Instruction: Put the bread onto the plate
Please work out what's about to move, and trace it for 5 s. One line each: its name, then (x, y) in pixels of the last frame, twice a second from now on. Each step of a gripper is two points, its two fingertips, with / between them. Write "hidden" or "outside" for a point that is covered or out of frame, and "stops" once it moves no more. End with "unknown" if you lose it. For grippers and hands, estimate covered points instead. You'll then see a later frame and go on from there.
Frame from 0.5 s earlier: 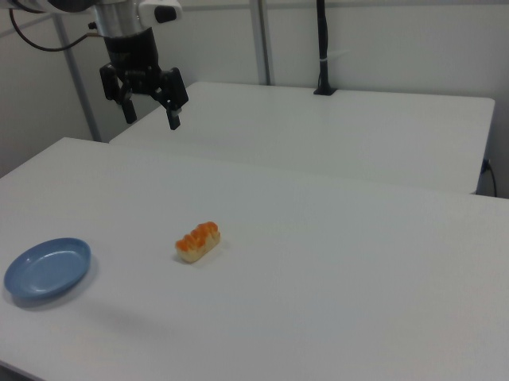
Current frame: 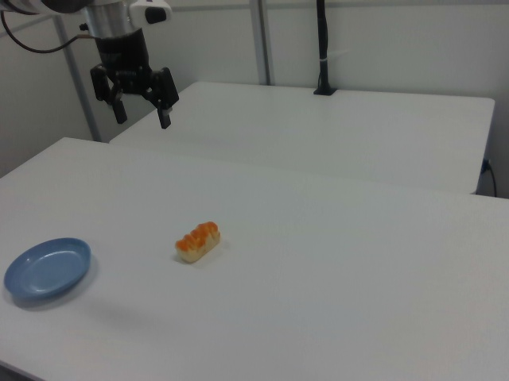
bread roll: (198, 242) (198, 242) (198, 242) (198, 242) (198, 242) (198, 242) (198, 242) (198, 242) (194, 231) (186, 213) (157, 206)
gripper: (166, 127)/(126, 123) (165, 127)/(125, 124) (167, 137)/(127, 133) (173, 150)/(134, 146) (181, 169)/(143, 164) (190, 199)/(156, 193) (201, 217)/(171, 209) (206, 239)/(177, 232) (204, 248)/(185, 243) (195, 236)/(187, 234) (150, 191)/(142, 190)

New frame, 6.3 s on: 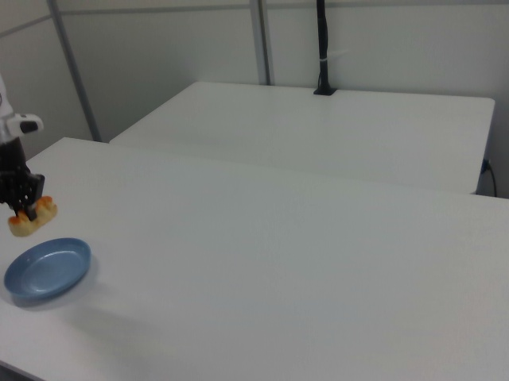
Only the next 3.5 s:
bread roll: (33, 216) (40, 230) (48, 245) (52, 259) (54, 265) stops
gripper: (30, 217)/(21, 217) (41, 247)/(32, 247) (46, 251)/(38, 250) (49, 261)/(38, 259) (60, 258)/(32, 254) (78, 220)/(52, 215) (136, 158)/(110, 151) (188, 154)/(155, 150)

